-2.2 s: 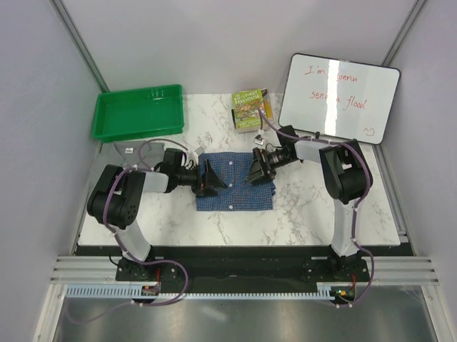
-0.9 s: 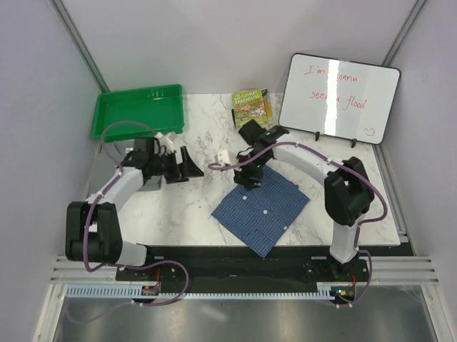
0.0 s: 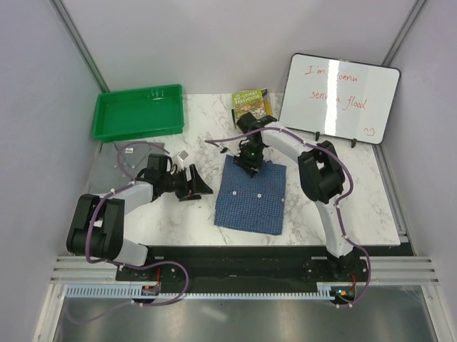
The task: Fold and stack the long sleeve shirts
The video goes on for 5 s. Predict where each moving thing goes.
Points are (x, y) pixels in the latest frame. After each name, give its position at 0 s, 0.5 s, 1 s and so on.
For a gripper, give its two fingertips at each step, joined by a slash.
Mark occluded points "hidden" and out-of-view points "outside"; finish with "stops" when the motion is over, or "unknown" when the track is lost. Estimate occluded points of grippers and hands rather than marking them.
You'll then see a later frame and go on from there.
blue checked shirt: (251, 195) (250, 194) (250, 195) (250, 195) (251, 195) (250, 195) (243, 182) (211, 138) (212, 152) (222, 184) (231, 185)
robot's left gripper: (201, 196)/(212, 191) (212, 194)/(219, 187) (219, 192)/(224, 185) (220, 191)/(224, 186) (220, 192)/(221, 191) (220, 193)/(220, 193) (219, 179)/(219, 179) (210, 129)/(210, 129) (213, 168)/(213, 168) (242, 199)/(242, 199) (263, 166)/(268, 170)
robot's right gripper: (251, 177)/(253, 171) (259, 166)/(262, 159) (263, 174)/(266, 168) (263, 181)/(266, 176) (260, 179)/(264, 172) (221, 175)/(225, 164) (255, 151)/(264, 144) (261, 148)/(270, 142) (284, 150)/(294, 146) (284, 166)/(293, 163) (293, 165)/(302, 166)

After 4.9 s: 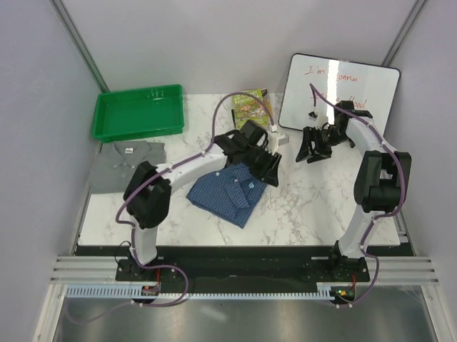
blue checked shirt: (231, 185) (232, 188) (246, 212) (246, 212) (246, 212) (246, 212) (242, 205) (233, 193) (229, 188) stops
robot's left gripper: (272, 180)/(277, 184) (220, 178)/(221, 179) (246, 219)/(249, 221) (228, 173)/(232, 175) (209, 185)/(213, 185) (235, 180)/(239, 184) (242, 181)/(244, 183) (227, 162)/(232, 164) (258, 167)/(267, 174) (255, 170)/(266, 176) (260, 177)/(262, 178)
robot's right gripper: (296, 161)/(306, 162) (273, 176)/(278, 176) (258, 156)/(263, 155) (276, 169)/(281, 166) (264, 181)/(264, 181) (268, 159)/(270, 159) (293, 194)/(299, 195) (283, 178)/(284, 179) (269, 186)/(270, 187) (265, 192)/(266, 192) (264, 192)/(265, 193)

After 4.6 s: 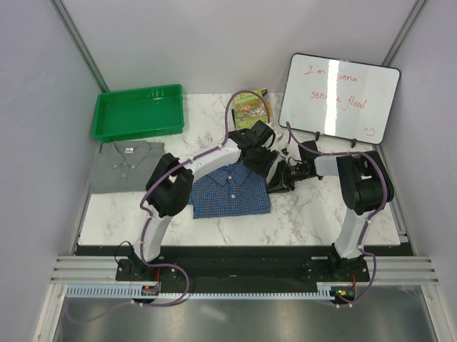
robot's left gripper: (256, 170)/(267, 176) (260, 178)/(260, 178) (258, 177)/(258, 177) (258, 178)/(258, 178) (257, 178)/(257, 178) (255, 178)/(255, 178) (219, 166)/(232, 169) (191, 182)/(200, 182) (197, 186)/(203, 186) (200, 186)/(200, 186) (199, 186)/(199, 186)
robot's right gripper: (264, 191)/(265, 192) (264, 191)/(265, 192) (264, 189)/(267, 191) (261, 192)/(264, 194) (262, 193)/(262, 193) (267, 191)/(267, 191) (268, 196)/(268, 196) (269, 195)/(269, 195) (269, 196)/(269, 196) (271, 195)/(271, 195) (277, 195)/(277, 195)

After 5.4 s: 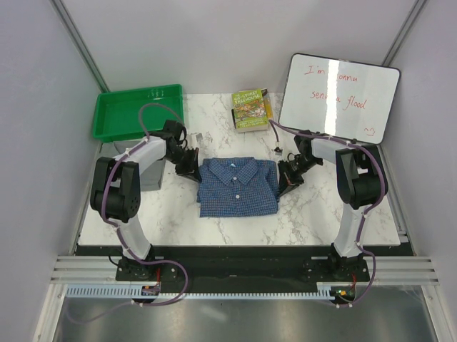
blue checked shirt: (238, 187) (239, 185) (239, 185) (239, 185) (239, 183) (240, 180) stops
robot's left gripper: (201, 181)/(201, 181) (201, 175)/(206, 175) (201, 163)/(209, 164) (204, 165)/(209, 165) (208, 162)/(208, 162) (209, 159)/(209, 159) (191, 156)/(206, 155) (166, 167)/(183, 160) (150, 171)/(169, 162) (149, 178)/(167, 167) (147, 179)/(166, 168)
robot's right gripper: (278, 195)/(278, 195) (280, 189)/(285, 190) (270, 165)/(278, 166) (267, 166)/(270, 166) (271, 163)/(271, 163) (276, 166)/(276, 166) (279, 155)/(286, 152) (217, 178)/(222, 172) (196, 185)/(205, 178) (198, 182)/(208, 175) (196, 166)/(207, 161)

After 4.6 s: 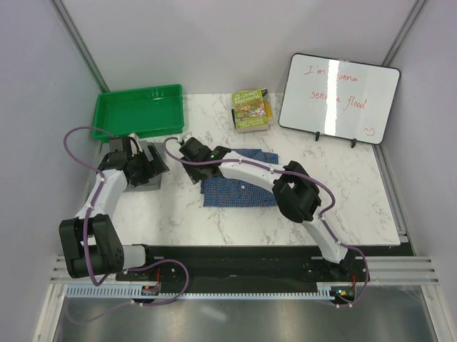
blue checked shirt: (241, 178) (241, 178) (241, 179) (244, 181) (245, 181) (245, 181) (242, 182) (218, 176) (191, 168) (164, 160) (153, 154)
robot's left gripper: (149, 180)/(168, 169) (147, 179)/(165, 168) (161, 190)/(177, 179) (195, 187)/(206, 180) (213, 181)/(220, 174) (216, 179)/(222, 173) (221, 180)/(221, 180) (198, 165)/(198, 165) (161, 149)/(161, 149) (146, 141)/(146, 141) (146, 134)/(146, 134)
robot's right gripper: (196, 177)/(207, 170) (200, 166)/(211, 161) (212, 161)/(212, 161) (215, 163)/(215, 163) (214, 163)/(214, 163) (213, 163)/(213, 163) (212, 162)/(215, 162) (215, 131)/(235, 130) (224, 132)/(244, 129) (224, 133)/(244, 130) (226, 139)/(246, 135)

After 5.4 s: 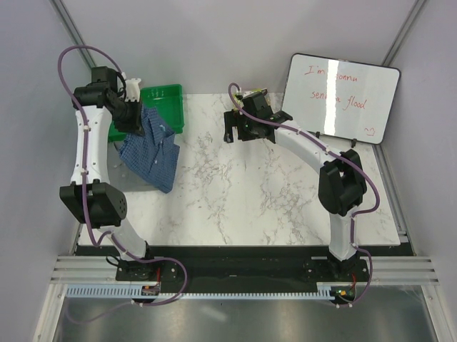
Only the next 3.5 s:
blue checked shirt: (151, 150) (139, 152) (133, 157) (128, 161) stops
robot's left gripper: (143, 134)/(143, 134) (125, 138)/(125, 138) (114, 145)/(114, 145) (97, 149)/(116, 150) (100, 145)/(121, 148) (106, 164)/(125, 163) (124, 120)/(145, 128) (190, 157)/(207, 169)
robot's right gripper: (226, 139)/(246, 136) (227, 140)/(246, 137) (227, 142)/(247, 138) (229, 145)/(249, 139) (248, 144)/(267, 138) (252, 151)/(270, 145) (263, 140)/(282, 134) (290, 158)/(310, 152)

